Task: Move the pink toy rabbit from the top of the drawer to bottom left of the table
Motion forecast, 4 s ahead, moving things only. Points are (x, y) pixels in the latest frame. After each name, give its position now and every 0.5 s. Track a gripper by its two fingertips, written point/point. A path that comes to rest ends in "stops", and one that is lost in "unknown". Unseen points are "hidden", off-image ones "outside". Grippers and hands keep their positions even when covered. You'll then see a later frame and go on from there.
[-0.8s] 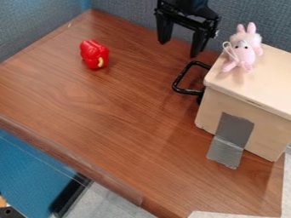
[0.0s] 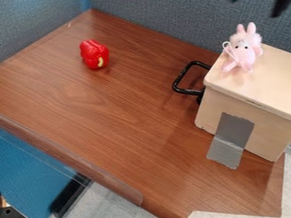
pink toy rabbit: (244, 48) (244, 48) (239, 47) (226, 43) (213, 40) (162, 75) (111, 109) (116, 104) (81, 118)
black robot gripper: (234, 1)/(274, 17) (223, 30)/(260, 46) (212, 47)/(243, 63) (199, 50)/(221, 61) (187, 52)/(199, 59) (136, 91)/(146, 98) (84, 130)/(94, 136) (88, 124)/(99, 131) (88, 99)/(115, 112)

